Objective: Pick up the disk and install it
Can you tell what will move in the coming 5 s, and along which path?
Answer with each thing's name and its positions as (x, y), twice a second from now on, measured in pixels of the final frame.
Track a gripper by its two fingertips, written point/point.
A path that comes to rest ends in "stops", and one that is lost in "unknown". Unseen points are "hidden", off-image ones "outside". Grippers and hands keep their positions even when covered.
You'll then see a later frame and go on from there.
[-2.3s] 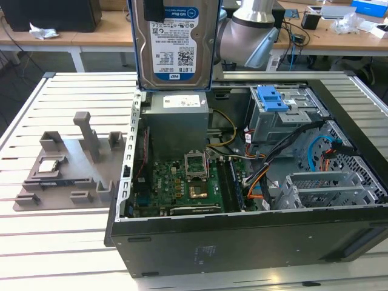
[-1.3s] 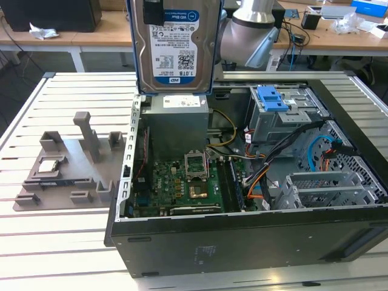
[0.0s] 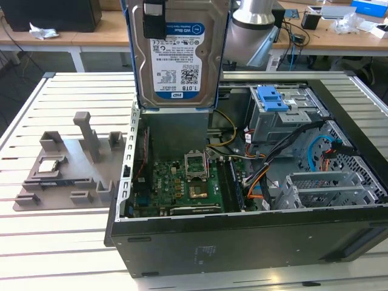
hard disk in blue caddy: (178, 51) (192, 58) (202, 64) (206, 67) (209, 69) (212, 71) (214, 74) (216, 77) (219, 81) (224, 88) (232, 93)
black robot gripper: (155, 38)/(156, 28) (168, 46)/(169, 36) (179, 53)/(179, 42) (183, 56)/(182, 45) (186, 58)/(185, 48) (187, 61)/(186, 50) (189, 65)/(188, 54) (190, 69)/(190, 58) (192, 74)/(192, 62) (195, 83)/(195, 71) (203, 89)/(202, 77)

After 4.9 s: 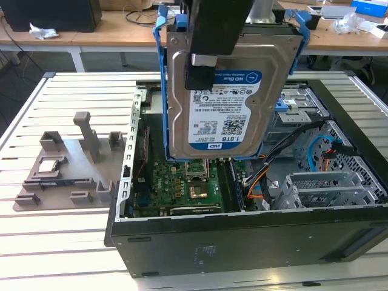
hard disk in blue caddy: (228, 93) (248, 94) (268, 94) (282, 96) (291, 97) (299, 99) (306, 100) (312, 100) (317, 101) (322, 102) (327, 102)
black robot gripper: (199, 89)/(198, 77) (222, 90)/(220, 78) (244, 91)/(241, 79) (261, 93)/(256, 81) (269, 95)/(264, 82) (279, 96)/(274, 84) (288, 97)/(282, 85) (294, 97)/(287, 85) (299, 98)/(293, 86) (305, 99)/(298, 87) (311, 99)/(304, 87)

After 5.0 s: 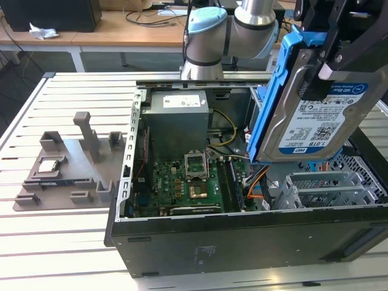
hard disk in blue caddy: (327, 102) (333, 103) (337, 104) (342, 107) (348, 110) (354, 115) (359, 120) (364, 124) (367, 126) stops
black robot gripper: (311, 99)/(304, 87) (317, 100)/(309, 88) (322, 102)/(314, 90) (328, 105)/(320, 93) (334, 109)/(326, 97) (344, 115)/(336, 103) (354, 121)/(346, 109) (361, 125)/(352, 114) (364, 128)/(356, 117) stops

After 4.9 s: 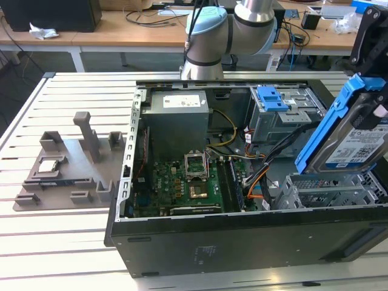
hard disk in blue caddy: (365, 127) (363, 131) (360, 135) (356, 138) (354, 141) (351, 144) (348, 147) (346, 149) (344, 152) (342, 155) (340, 158)
black robot gripper: (363, 129)/(354, 118) (361, 133)/(353, 123) (358, 137)/(350, 126) (354, 139)/(347, 129) (351, 142)/(344, 132) (349, 145)/(342, 136) (344, 149)/(338, 139) (339, 152)/(333, 142) (337, 155)/(331, 145) (335, 158)/(329, 148) (333, 160)/(327, 151)

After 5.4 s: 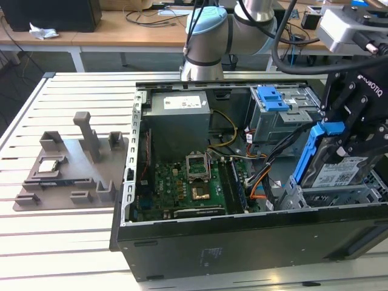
hard disk in blue caddy: (339, 160) (333, 170) (328, 180) (323, 189) (319, 195) stops
black robot gripper: (331, 162)/(326, 153) (329, 161)/(324, 153) (327, 160)/(323, 153) (325, 158)/(322, 153) (327, 157)/(323, 153) (334, 156)/(330, 152) (345, 155)/(340, 151) (349, 155)/(344, 151) (352, 156)/(345, 150) (355, 161)/(342, 147) (363, 161)/(344, 148)

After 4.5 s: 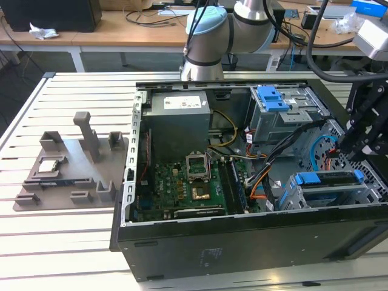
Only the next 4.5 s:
black robot gripper: (355, 161)/(342, 147) (363, 161)/(344, 148) (362, 159)/(342, 148) (353, 154)/(338, 147) (352, 154)/(339, 147) (351, 153)/(341, 148) (350, 153)/(342, 148) (352, 156)/(345, 152) (349, 165)/(343, 161) (348, 171)/(343, 167)

